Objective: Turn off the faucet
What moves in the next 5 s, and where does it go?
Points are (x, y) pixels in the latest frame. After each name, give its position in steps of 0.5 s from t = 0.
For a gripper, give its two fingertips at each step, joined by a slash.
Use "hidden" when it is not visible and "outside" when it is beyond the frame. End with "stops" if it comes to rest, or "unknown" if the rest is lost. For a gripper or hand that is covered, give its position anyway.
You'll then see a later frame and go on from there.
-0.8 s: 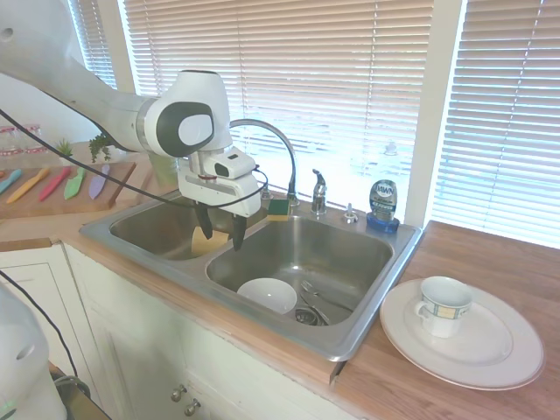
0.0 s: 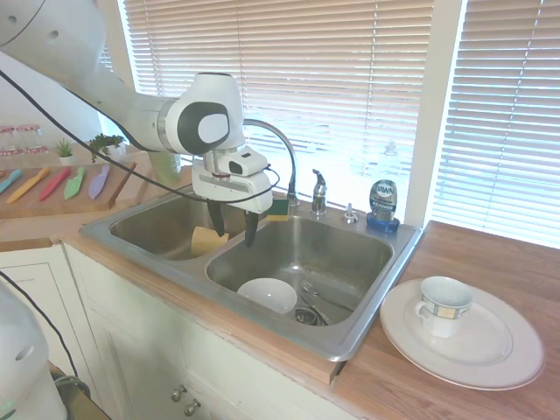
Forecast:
gripper: (250, 241)/(224, 231) (248, 240)/(229, 233) (245, 235)/(237, 232) (267, 203)/(267, 203) (298, 167)/(298, 167) (317, 156)/(317, 156) (322, 165)/(322, 165) (317, 165)/(317, 165) (315, 173)/(315, 173) (313, 177)/(313, 177) (292, 190)/(292, 190)

